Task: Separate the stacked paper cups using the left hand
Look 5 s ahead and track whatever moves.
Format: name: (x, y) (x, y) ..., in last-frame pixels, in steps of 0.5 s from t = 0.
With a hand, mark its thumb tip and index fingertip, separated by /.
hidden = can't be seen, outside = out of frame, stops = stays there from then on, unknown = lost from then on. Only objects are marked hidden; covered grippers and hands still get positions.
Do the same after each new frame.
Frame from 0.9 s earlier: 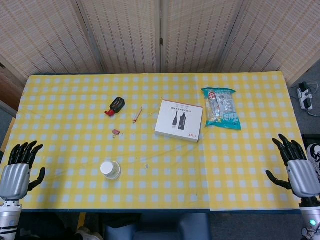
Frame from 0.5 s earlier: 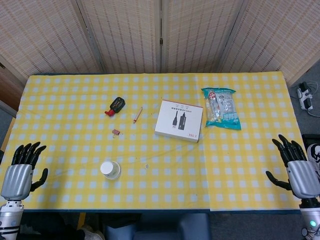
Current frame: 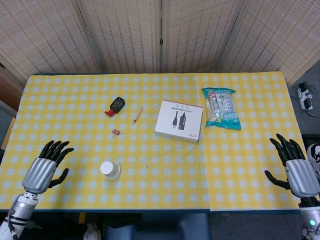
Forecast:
white paper cup: (110, 170) (110, 170) (110, 170) (110, 170) (110, 170) (110, 170) (110, 169) (107, 164) (91, 159) (89, 168) (93, 170)
left robot hand: (67, 169)/(74, 149) (93, 177)/(106, 156) (100, 177)/(113, 159) (105, 177)/(118, 161) (106, 176)/(118, 161) (105, 175)/(115, 161) (103, 173)/(113, 160) (100, 170)/(110, 157) (83, 166)/(92, 151) (82, 175)/(90, 160) (87, 176)/(95, 162)

